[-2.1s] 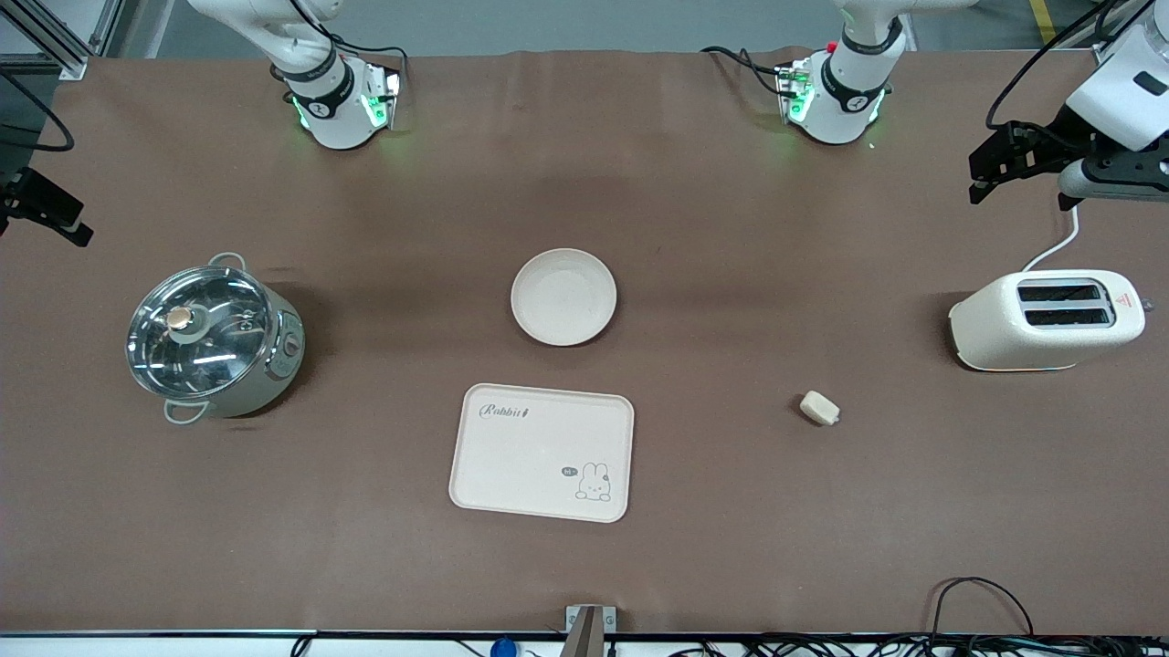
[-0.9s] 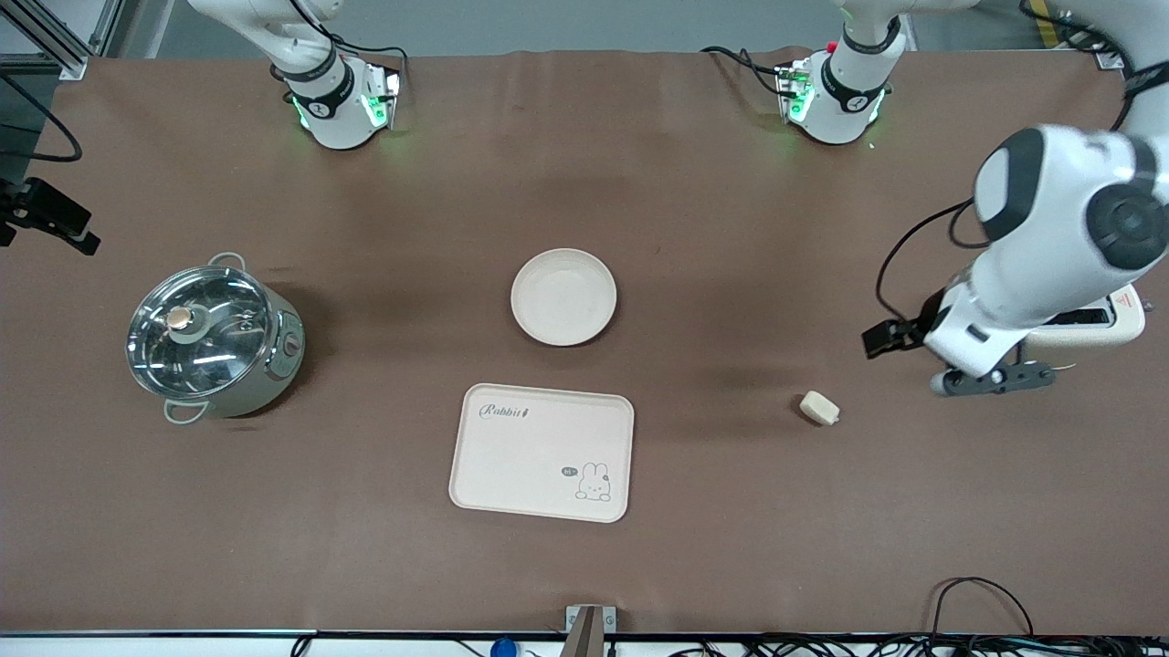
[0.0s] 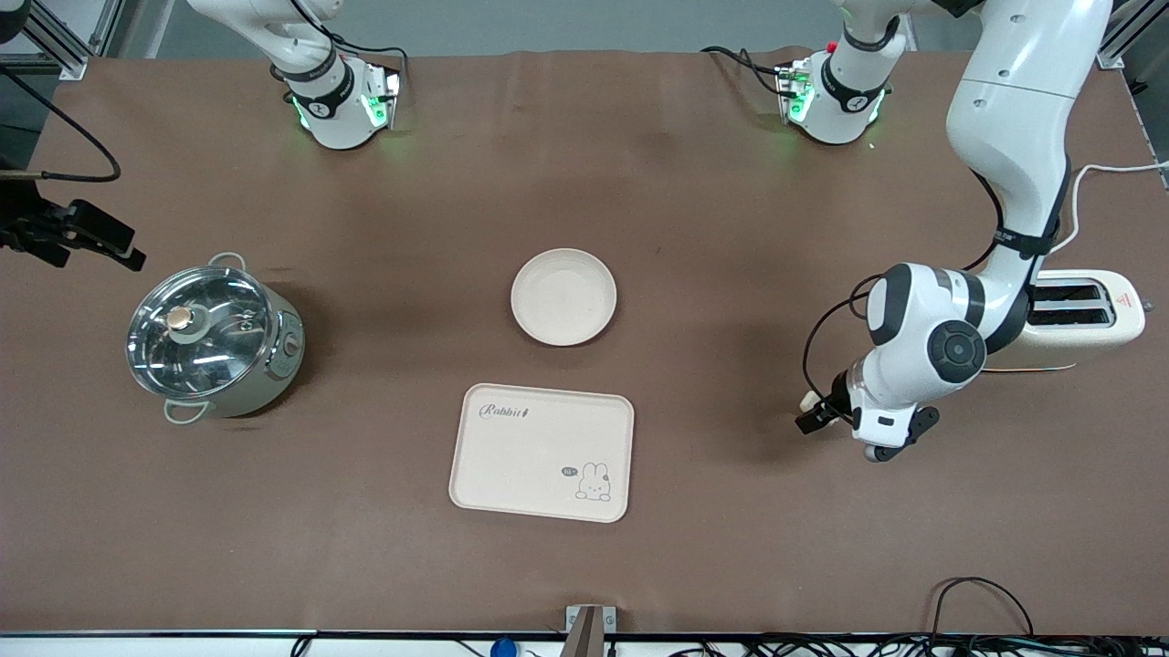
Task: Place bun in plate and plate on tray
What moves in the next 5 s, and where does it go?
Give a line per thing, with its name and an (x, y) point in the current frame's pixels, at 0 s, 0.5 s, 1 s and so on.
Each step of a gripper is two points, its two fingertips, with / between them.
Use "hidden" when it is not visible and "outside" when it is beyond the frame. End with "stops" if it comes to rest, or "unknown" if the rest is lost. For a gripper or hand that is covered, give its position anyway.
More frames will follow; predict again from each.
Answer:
small white bun: (820, 407) (820, 407) (818, 408) (770, 395) (670, 365) hidden hidden hidden (573, 316) (572, 315) (572, 330)
robot's left gripper: (802, 423)/(838, 396) (804, 421)/(835, 396) (805, 415)/(821, 402) (782, 415)/(794, 404) (656, 369)/(669, 358) (581, 323)/(594, 313) (542, 315)/(566, 294) (565, 348)/(598, 313) (664, 371)/(706, 332) (798, 372)/(855, 343) (898, 348)/(966, 328)
robot's right gripper: (70, 261)/(140, 265) (188, 300)/(245, 308) (337, 322)/(383, 329) (412, 321)/(457, 323) (450, 300)/(494, 300) (459, 295)/(500, 297) (483, 294)/(520, 296) (496, 298)/(523, 299) (506, 299)/(518, 300) (510, 301)/(518, 301) (518, 302)/(520, 302)

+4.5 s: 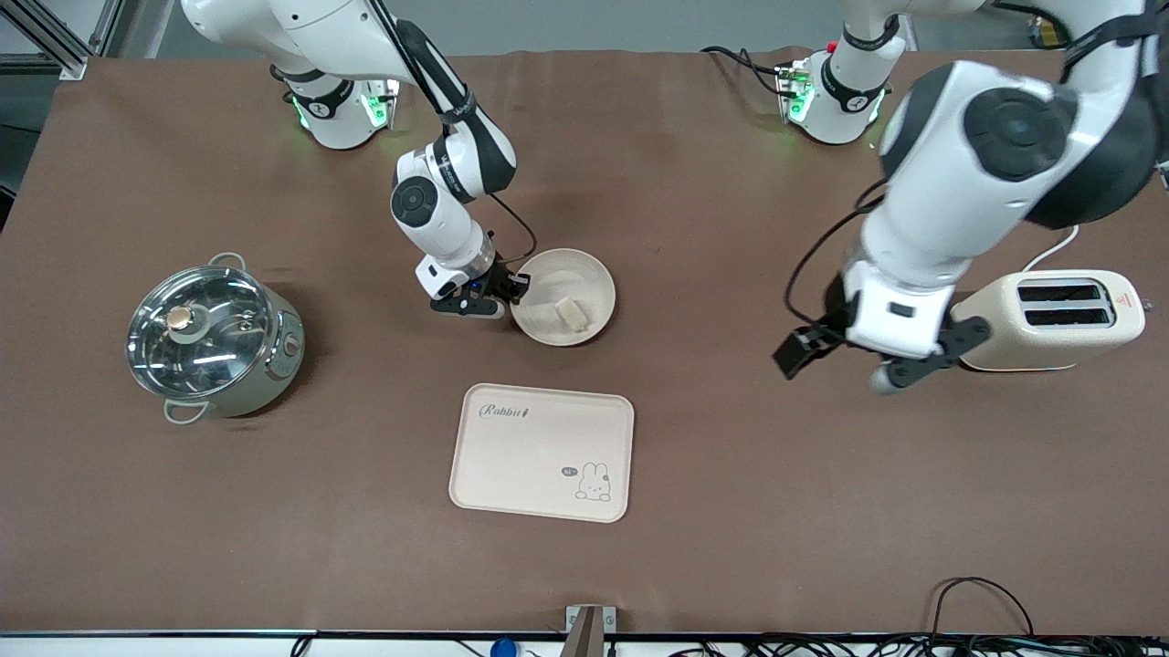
small white bun: (572, 314) (572, 329) (573, 345) (566, 371) (532, 443) (542, 467) (543, 473) (539, 474) stops
round cream plate: (563, 297) (566, 312) (570, 327) (567, 352) (536, 421) (545, 447) (547, 453) (542, 453) stops
robot's left gripper: (789, 373)/(846, 343) (892, 351)/(959, 330) (961, 304)/(1039, 292) (1017, 240)/(1104, 237) (1022, 210)/(1108, 209) (1014, 203)/(1099, 203) (1023, 201)/(1109, 200) (1025, 201)/(1111, 200) (1026, 201)/(1112, 200) (1022, 200)/(1108, 199) (998, 199)/(1083, 198)
robot's right gripper: (510, 300)/(517, 301) (518, 301)/(519, 301) (523, 307)/(524, 307) (515, 335)/(517, 335) (482, 409)/(483, 409) (499, 425)/(501, 425) (497, 434)/(498, 435) (488, 432)/(492, 434) (473, 415)/(504, 428) (444, 417)/(479, 432) (342, 414)/(388, 434)

